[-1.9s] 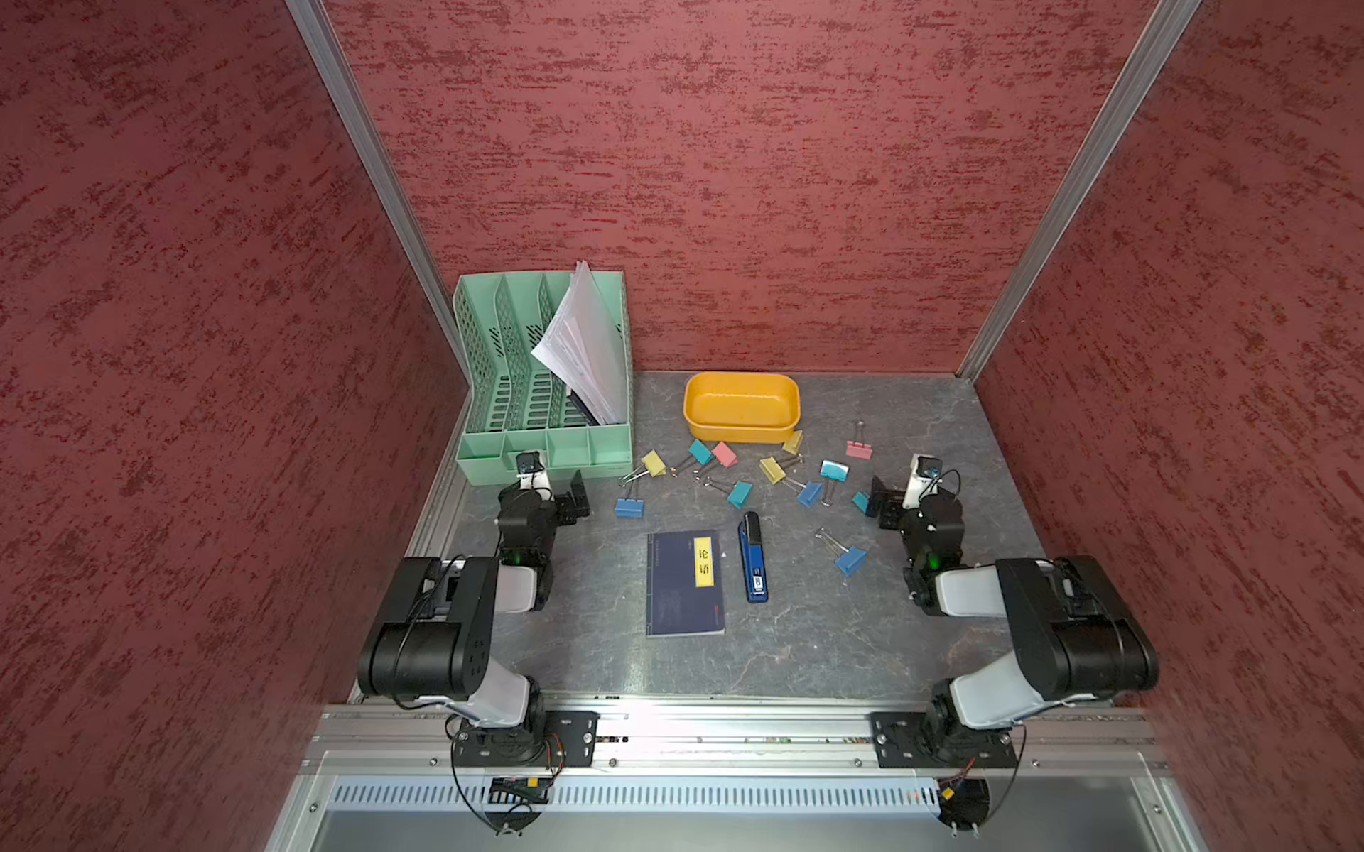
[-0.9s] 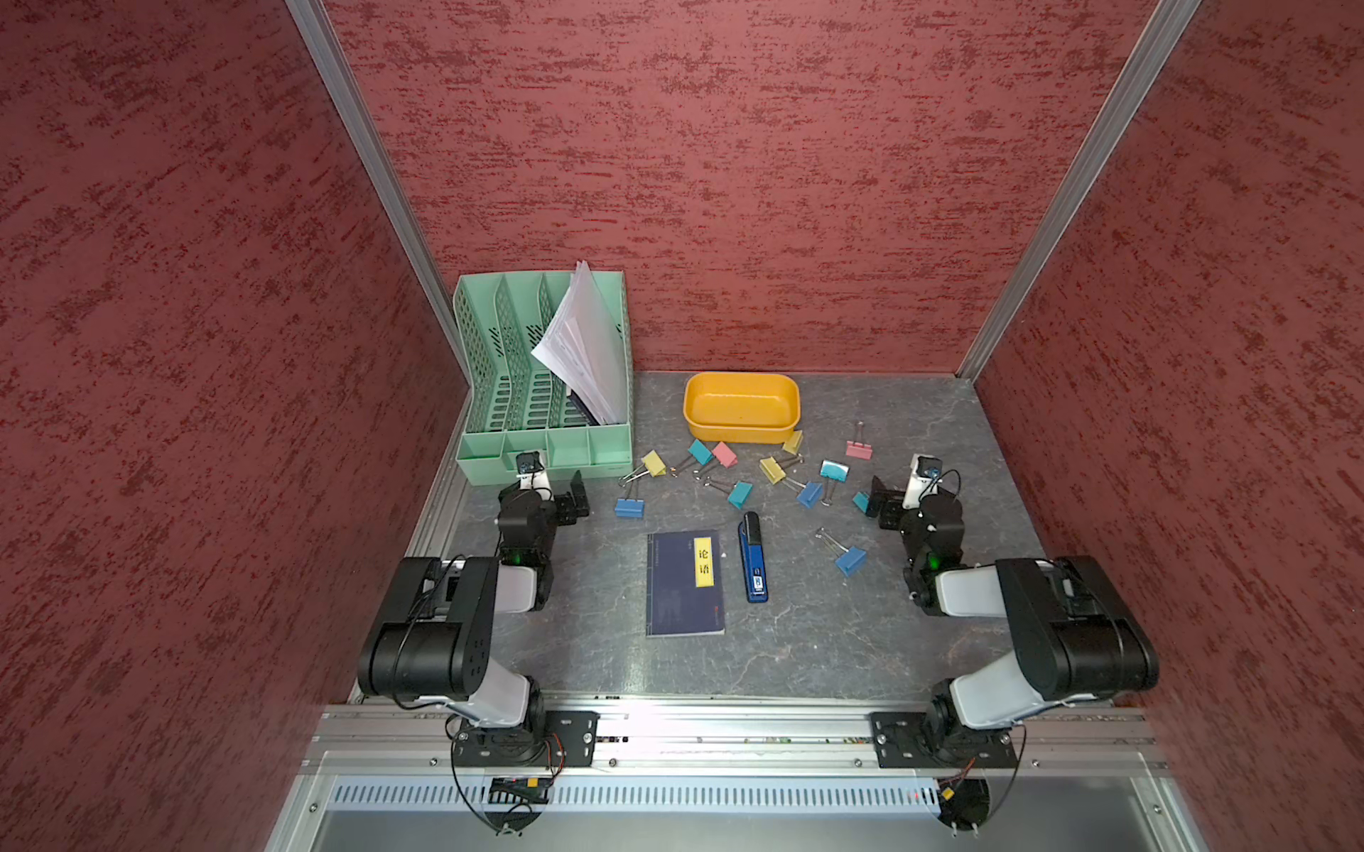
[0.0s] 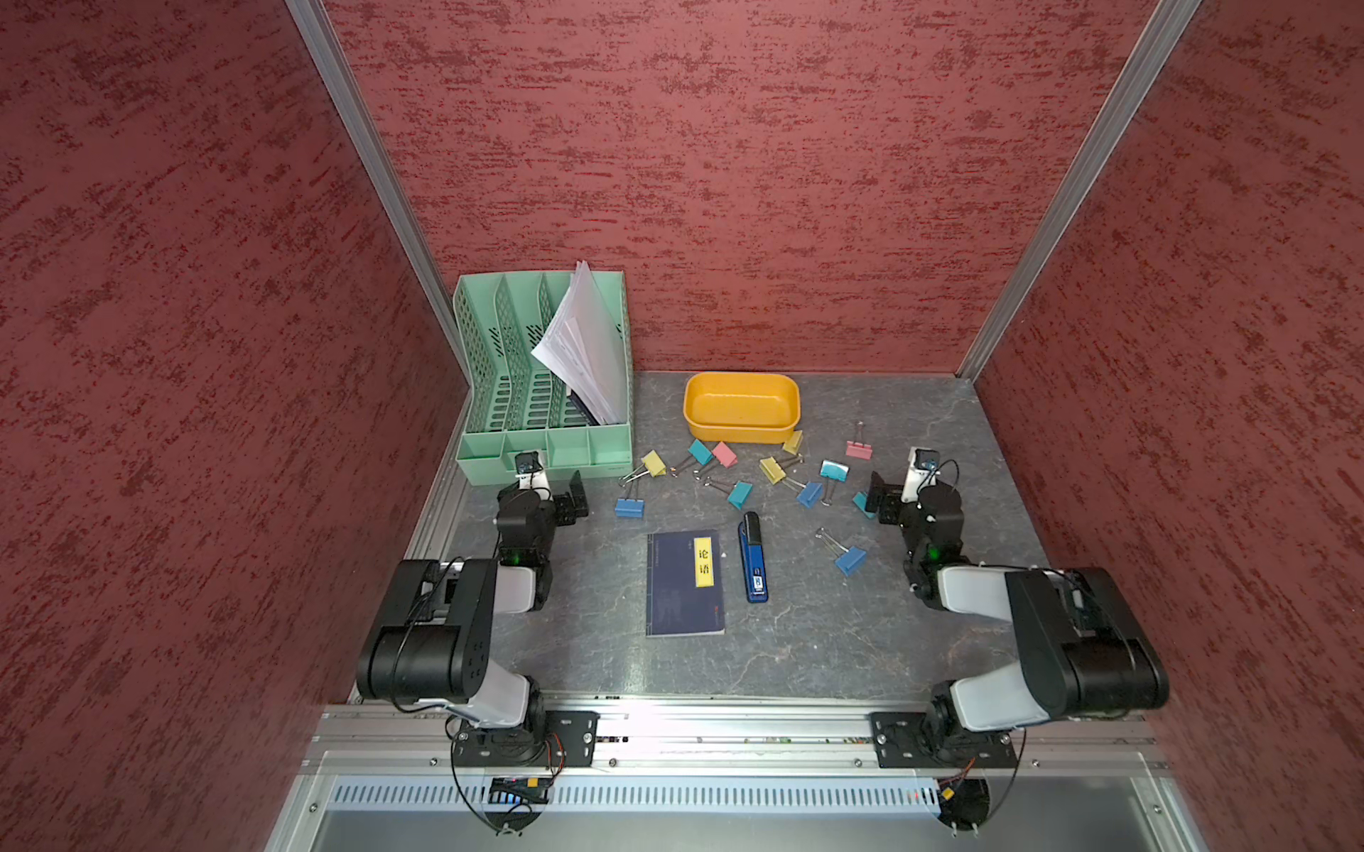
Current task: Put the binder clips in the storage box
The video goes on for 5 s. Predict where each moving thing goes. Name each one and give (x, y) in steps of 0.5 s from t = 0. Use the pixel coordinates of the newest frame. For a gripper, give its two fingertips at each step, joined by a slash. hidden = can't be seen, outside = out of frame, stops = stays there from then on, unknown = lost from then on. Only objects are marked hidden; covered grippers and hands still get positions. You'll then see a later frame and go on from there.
dark blue notebook: (684, 581) (684, 581) (684, 581) (684, 581) (684, 581) (684, 581) (681, 583) (680, 584) (667, 578) (604, 588) (552, 599)
blue stapler: (752, 556) (752, 556) (752, 556) (753, 556) (754, 556) (761, 553) (766, 550) (774, 546) (827, 504) (897, 485) (940, 493)
robot's left gripper: (527, 478)/(577, 473) (642, 432)/(695, 443) (681, 547)/(730, 554) (688, 562)/(734, 565) (687, 562)/(728, 563) (687, 563)/(729, 565) (688, 570)/(716, 573) (688, 572)/(713, 574) (675, 566)/(699, 569) (640, 574)/(656, 578) (566, 588)/(583, 593)
robot's right gripper: (874, 473)/(926, 478) (800, 434)/(850, 433) (749, 532)/(796, 523) (745, 561)/(788, 552) (744, 569)/(779, 561) (749, 564)/(776, 559) (760, 555)/(776, 551) (773, 549)/(787, 546) (810, 504)/(824, 503) (899, 475)/(913, 480) (947, 490)/(960, 498)

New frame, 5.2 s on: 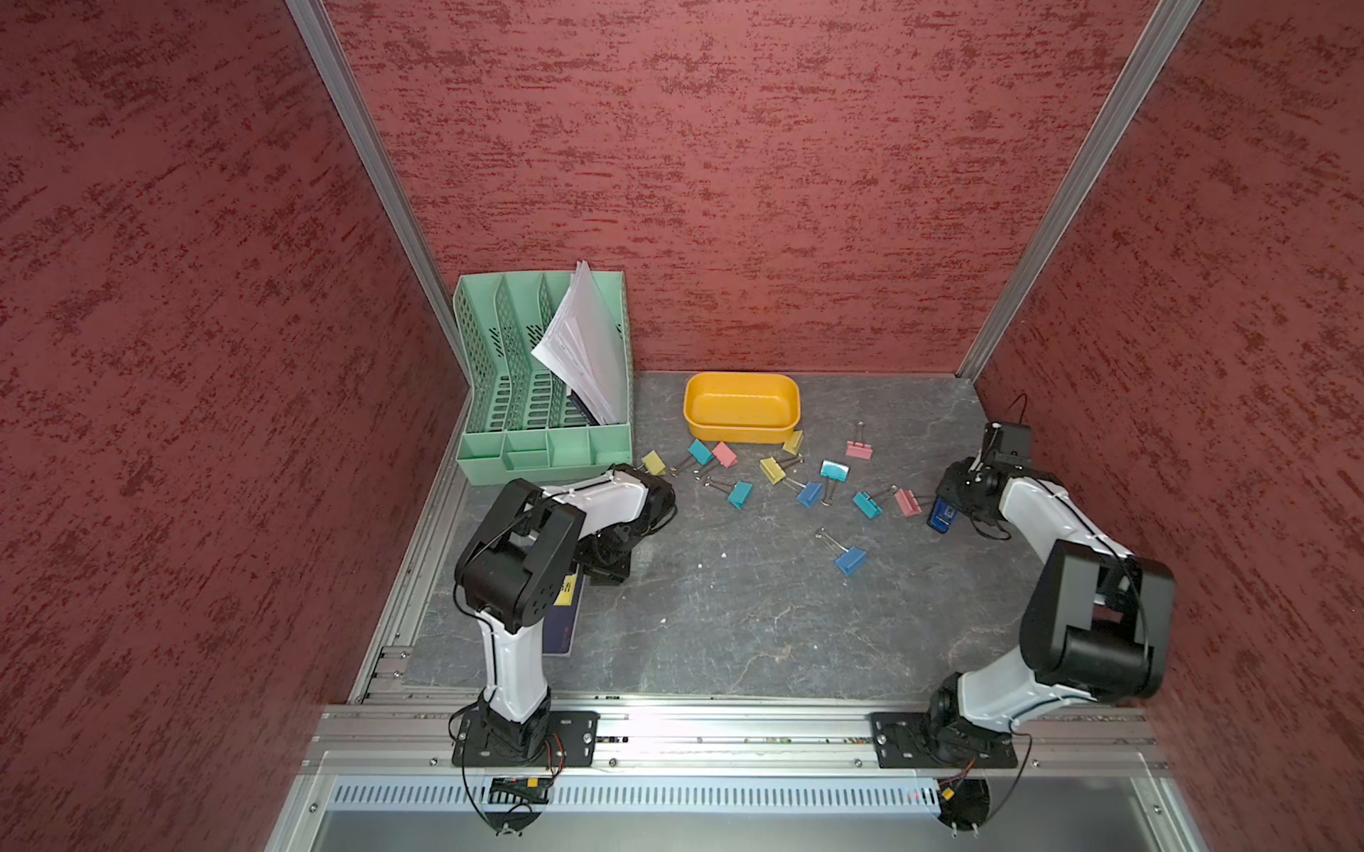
blue stapler: (951, 496) (967, 508) (978, 514) hidden (980, 515) stops
yellow storage box: (742, 405) (742, 405) (742, 405) (742, 405) (742, 405) (746, 407) (752, 400) (750, 490) (747, 565) (739, 581) (735, 584)
robot's left gripper: (563, 573)/(592, 582) (592, 526)/(633, 526) (635, 443)/(680, 438) (660, 408)/(697, 403) (675, 399)/(710, 395) (681, 413)/(704, 412) (695, 406)/(700, 407) (692, 445)/(700, 446) (663, 579)/(674, 580) (644, 579)/(684, 580) (650, 562)/(688, 564)
robot's right gripper: (948, 492)/(961, 499) (975, 502)/(990, 513) (949, 455)/(991, 480) (798, 396)/(834, 403) (787, 409)/(820, 417) (787, 416)/(811, 421) (799, 409)/(807, 411) (812, 445)/(824, 446) (796, 567)/(812, 567) (803, 542)/(844, 548) (915, 508)/(918, 510)

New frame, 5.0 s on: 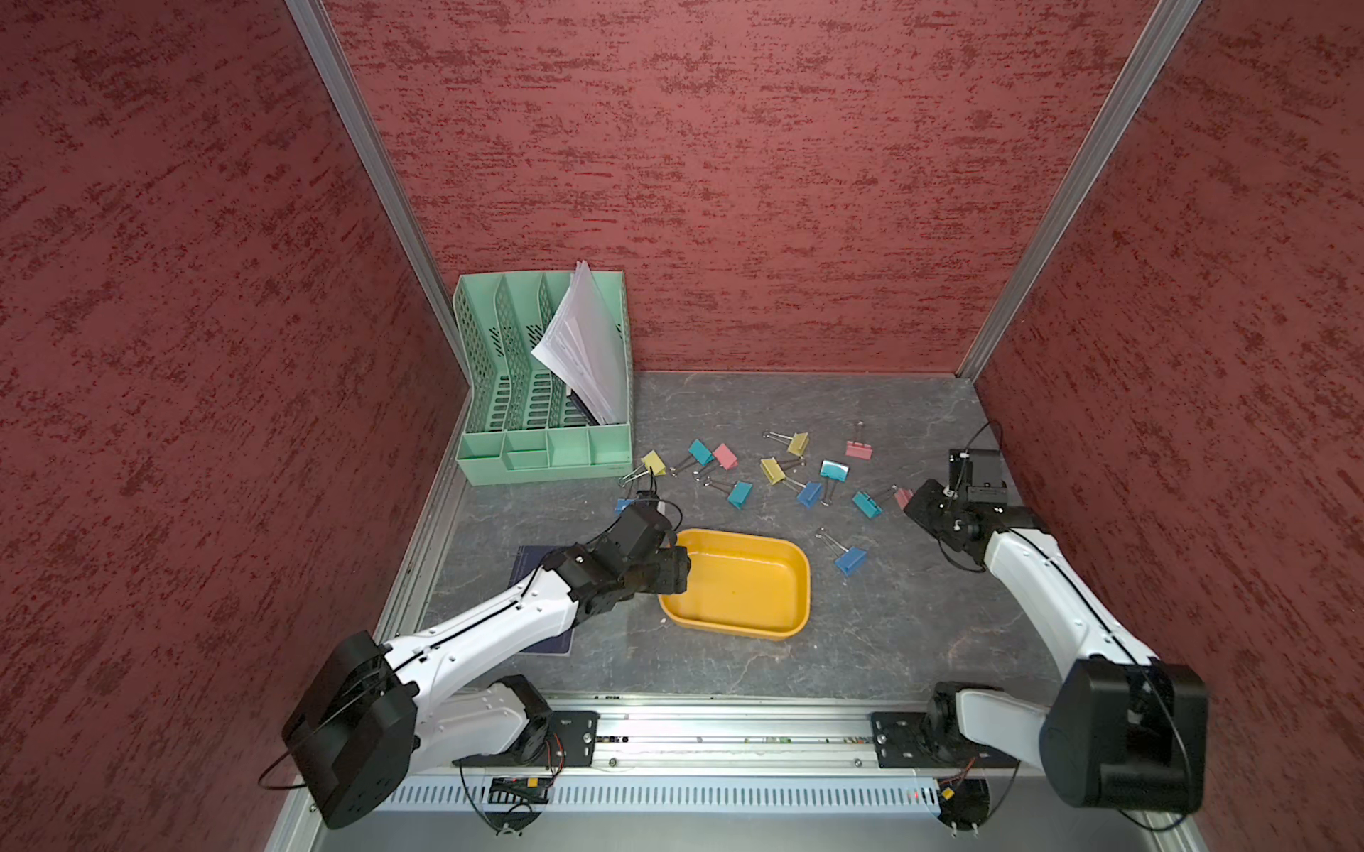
robot's right gripper: (915, 508)/(918, 510) (925, 532)/(926, 533) (937, 503)/(938, 504) (933, 480)/(935, 481) (906, 458)/(931, 474) (902, 472)/(933, 491) (887, 489)/(920, 505) (890, 497)/(923, 513) (886, 489)/(919, 505) stops

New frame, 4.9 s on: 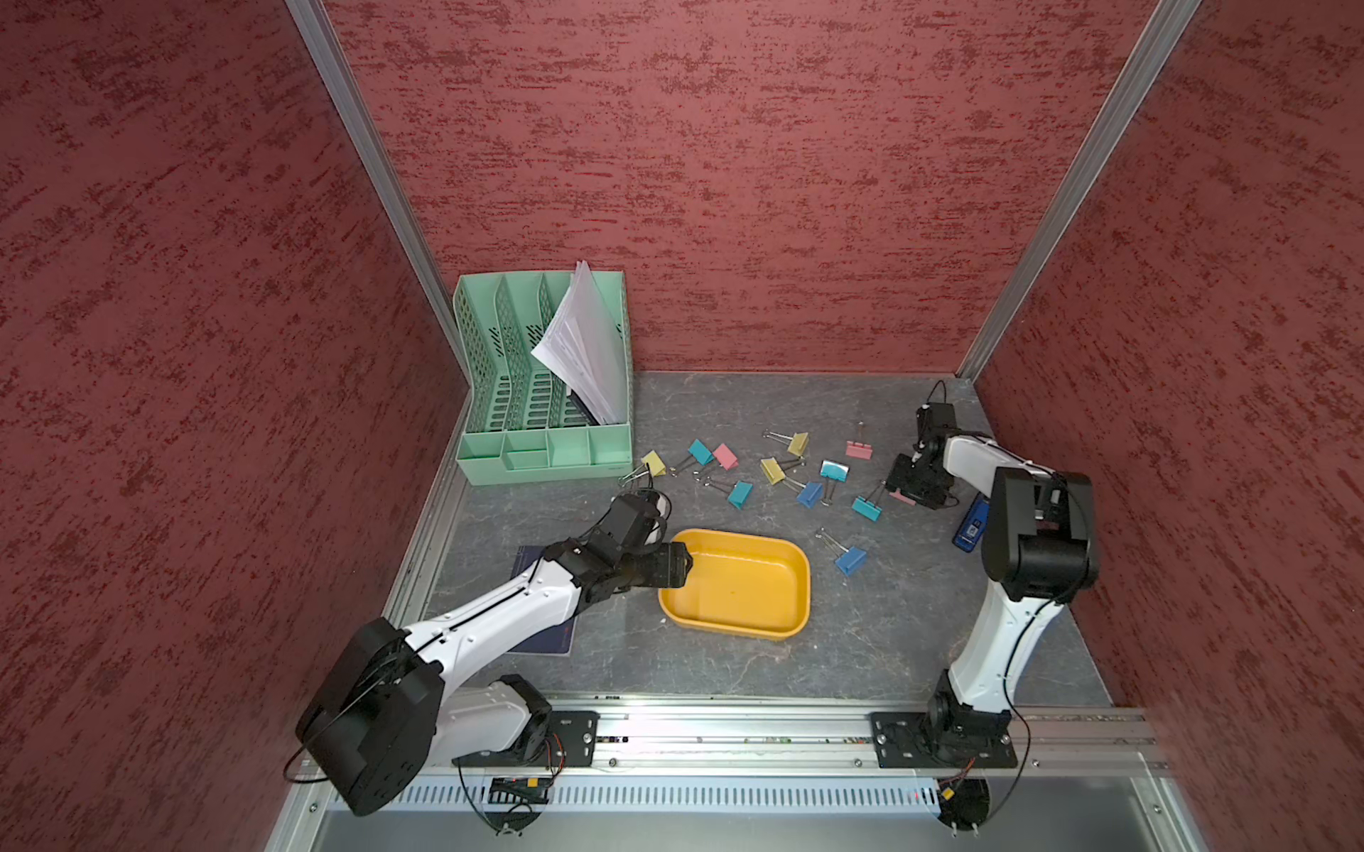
pink binder clip: (901, 490) hidden hidden (763, 603) (778, 613) stops
teal binder clip: (867, 507) (867, 507) (867, 507) hidden hidden hidden (867, 507) (867, 505) hidden hidden (780, 594)
robot's left gripper: (654, 561)/(691, 563) (653, 565)/(691, 567) (661, 574)/(695, 577) (668, 586)/(697, 589) (682, 618)/(711, 621) (683, 616)/(713, 620) (682, 613)/(712, 617) stops
robot's right gripper: (893, 488)/(918, 499) (872, 470)/(900, 478) (760, 562)/(787, 558) (753, 579)/(793, 575) (849, 504)/(885, 518) (844, 511)/(879, 527) (847, 498)/(881, 513) (855, 498)/(880, 508) (809, 486)/(837, 487) (763, 592)/(798, 584) (845, 543)/(850, 544)

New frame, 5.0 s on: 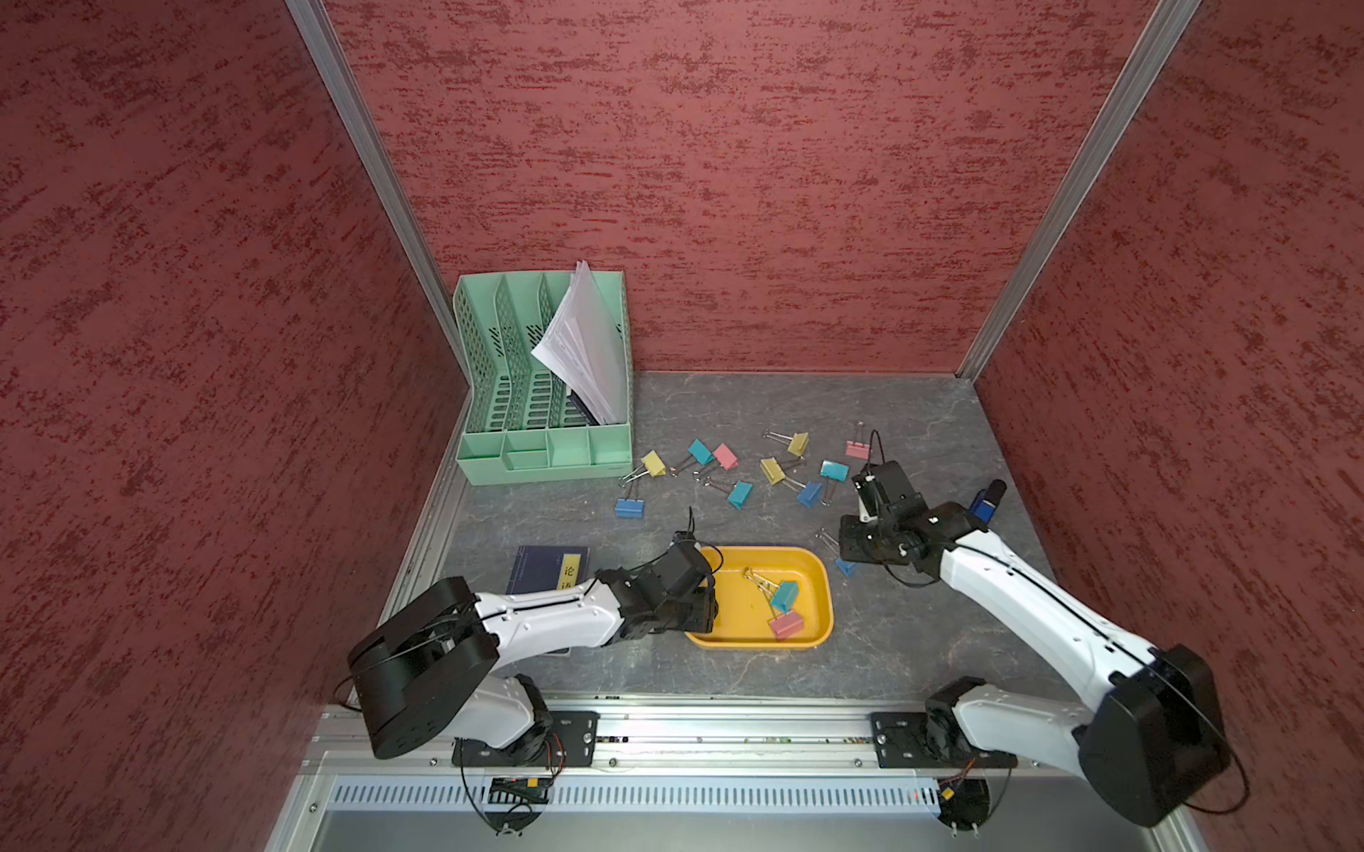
robot's right gripper: (845, 543)/(850, 544) (818, 553)/(821, 553) (816, 541)/(821, 541) (835, 527)/(857, 531) (844, 519)/(889, 529) (845, 557)/(889, 569) (850, 559)/(882, 569) (852, 557)/(880, 565) (821, 543)/(850, 542) (785, 591)/(810, 579) (776, 620)/(800, 604)

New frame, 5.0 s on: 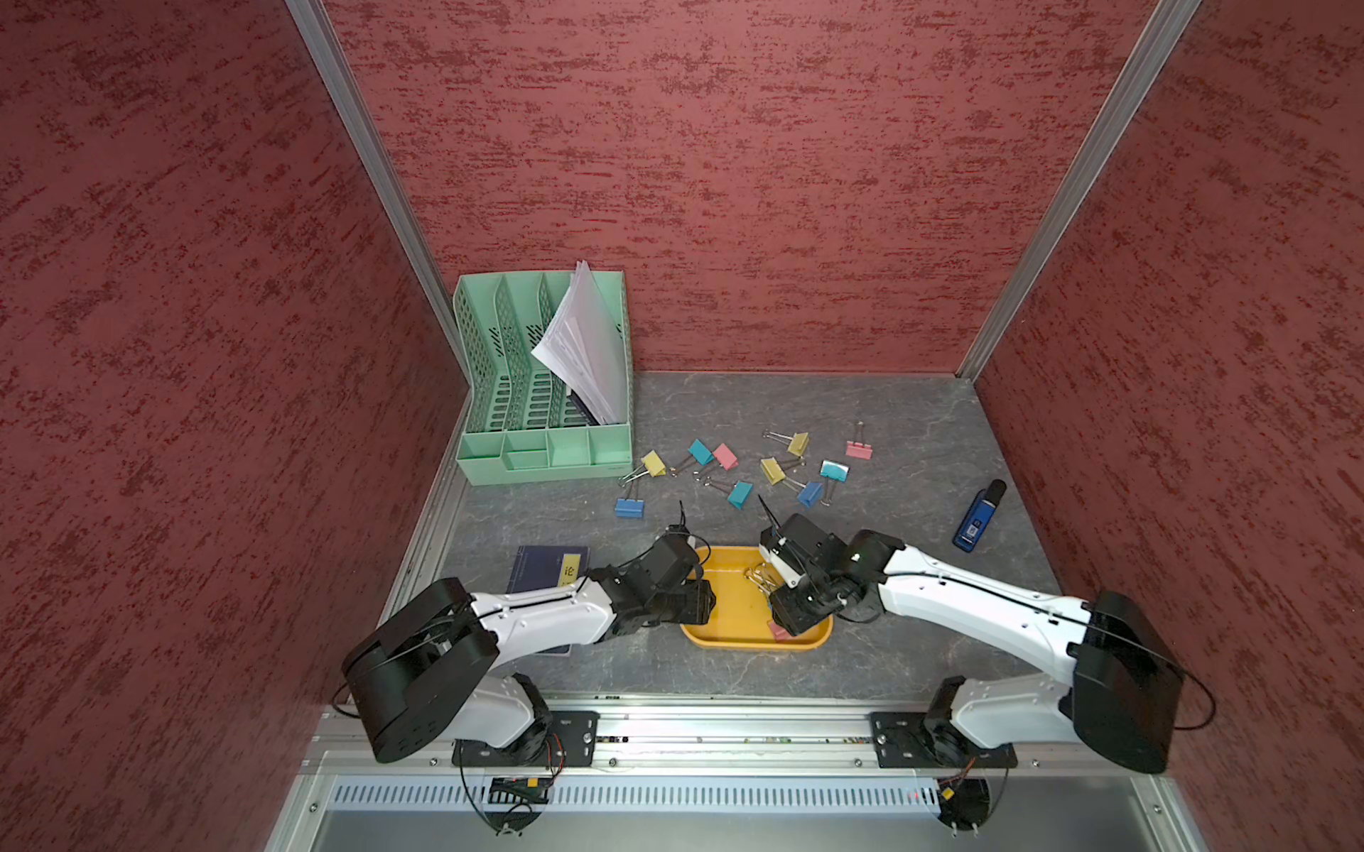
robot's right gripper: (776, 621)/(800, 605) (779, 639)/(818, 615) (783, 601)/(817, 582) (782, 604)/(791, 599) (808, 615)/(821, 612) (805, 544)/(832, 543) (838, 477)/(879, 491) (835, 436)/(876, 447) (840, 441)/(879, 451) (848, 441)/(884, 450) (851, 445)/(876, 451)

